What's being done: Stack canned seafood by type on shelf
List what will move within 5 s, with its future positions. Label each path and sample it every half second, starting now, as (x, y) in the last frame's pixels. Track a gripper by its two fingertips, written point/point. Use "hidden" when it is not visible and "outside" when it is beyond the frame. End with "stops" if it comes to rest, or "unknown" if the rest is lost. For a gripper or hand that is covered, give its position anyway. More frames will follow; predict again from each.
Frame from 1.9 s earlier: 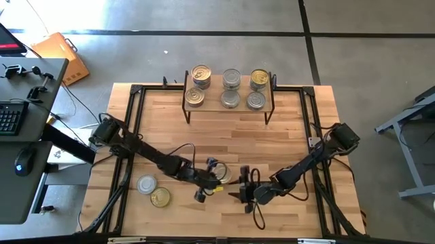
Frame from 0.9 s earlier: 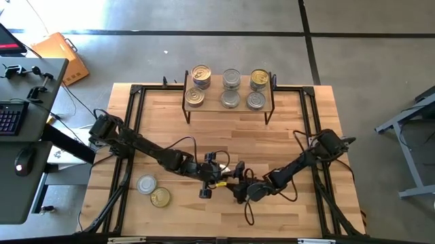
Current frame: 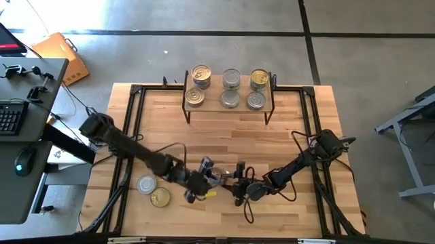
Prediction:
gold-lidded can with purple label: (217, 176) (217, 176) (216, 177) (216, 177) (216, 177) (215, 178) (212, 179) (208, 179) (199, 163) (189, 115) (195, 93)
robot's left gripper: (217, 177)/(213, 185) (219, 175)/(216, 183) (226, 174)/(224, 183) (218, 165)/(216, 178) (216, 169)/(212, 182) (215, 171)/(212, 179) (205, 172)/(205, 180) (208, 176)/(206, 184) (198, 165)/(198, 172) (185, 110)/(186, 116) (189, 88)/(189, 95)
robot's right gripper: (221, 183)/(222, 176) (220, 183)/(220, 175) (219, 183)/(219, 175) (219, 183)/(219, 175) (219, 182)/(219, 174) (218, 184)/(218, 175) (218, 186)/(218, 175) (215, 192)/(214, 181) (226, 186)/(226, 174) (229, 192)/(229, 180) (228, 191)/(229, 179)

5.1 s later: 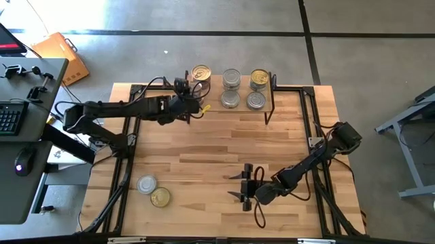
silver can with pale green label: (147, 184) (147, 184) (147, 184) (147, 184) (147, 184) (147, 184) (147, 184) hidden hidden hidden (200, 184)
robot's left gripper: (189, 87)/(189, 94) (189, 84)/(189, 95) (192, 87)/(193, 99) (192, 81)/(194, 95) (192, 87)/(193, 101) (191, 86)/(193, 100) (190, 107)/(191, 122) (154, 166)/(157, 178) (148, 175)/(149, 177) (196, 177)/(196, 177) (203, 197)/(203, 197)

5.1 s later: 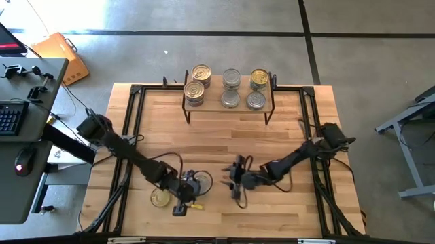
silver can with pale green label: (200, 184) (202, 185) (204, 180) (204, 179) (205, 179) (209, 178) (209, 180) (207, 180) stops
robot's left gripper: (196, 199)/(196, 199) (196, 190)/(196, 190) (185, 170)/(185, 170) (210, 187)/(209, 191) (206, 182)/(204, 188) (207, 186)/(207, 186) (208, 185)/(208, 185) (208, 185)/(208, 185) (210, 184)/(210, 184) (206, 178)/(203, 187) (204, 179)/(202, 185)
robot's right gripper: (221, 182)/(222, 172) (211, 181)/(212, 174) (221, 198)/(220, 191) (219, 193)/(219, 186) (223, 192)/(223, 185) (223, 193)/(223, 186) (221, 190)/(218, 178) (213, 187)/(212, 177) (211, 186)/(210, 181) stops

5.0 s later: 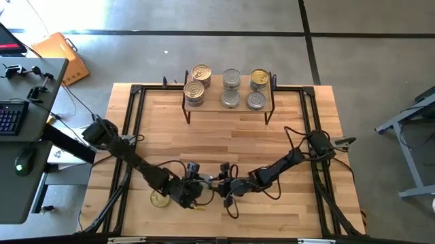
silver can with pale green label: (204, 181) (198, 179) (201, 183) (204, 188) (206, 190) (213, 186) (227, 142) (228, 103) (229, 96) stops
robot's right gripper: (209, 187)/(209, 181) (212, 189)/(212, 177) (212, 187)/(213, 175) (214, 194)/(213, 182) (211, 197)/(210, 184) (214, 191)/(213, 186) (231, 153)/(233, 147) (231, 104)/(232, 99) (233, 101)/(233, 95) (234, 106)/(234, 97) (229, 118)/(231, 108)

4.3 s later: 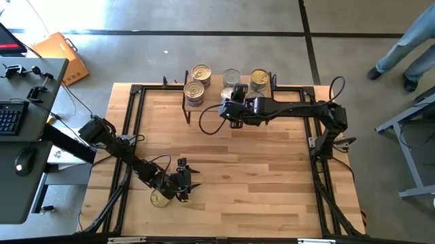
gold can with green label: (160, 197) (160, 197) (160, 197) (160, 197) (162, 196) (164, 195) (185, 185) (206, 176) (211, 177) stops
robot's left gripper: (200, 173)/(201, 183) (200, 173)/(201, 183) (198, 181)/(198, 191) (171, 180)/(171, 187) (144, 186)/(146, 192) (152, 199)/(154, 204) (182, 199)/(182, 205) (198, 181)/(196, 187) (207, 178)/(203, 185) (207, 185)/(207, 185) (208, 186)/(208, 186)
robot's right gripper: (232, 106)/(233, 96) (232, 109)/(233, 99) (223, 160)/(223, 150) (229, 133)/(231, 129) (233, 104)/(233, 104) (224, 143)/(224, 143) (236, 181)/(236, 181) (245, 188)/(245, 187) (240, 189)/(240, 184) (228, 196)/(227, 191) (220, 192)/(217, 183)

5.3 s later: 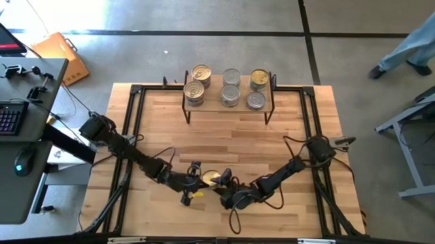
gold can with green label: (211, 179) (221, 179) (233, 170) (251, 124) (255, 99) stops
robot's left gripper: (209, 186)/(209, 186) (209, 186)/(209, 186) (204, 177)/(204, 179) (205, 177)/(205, 179) (205, 177)/(205, 179) (205, 178)/(205, 180) (206, 173)/(206, 175) (194, 117)/(194, 117) (191, 92)/(191, 92) (198, 97)/(198, 97) (196, 94)/(196, 94)
robot's right gripper: (213, 188)/(211, 179) (213, 186)/(212, 182) (231, 186)/(231, 181) (249, 124)/(250, 120) (252, 105)/(253, 100) (252, 109)/(254, 100) (240, 146)/(242, 135) (244, 181)/(247, 170) (243, 178)/(246, 167) stops

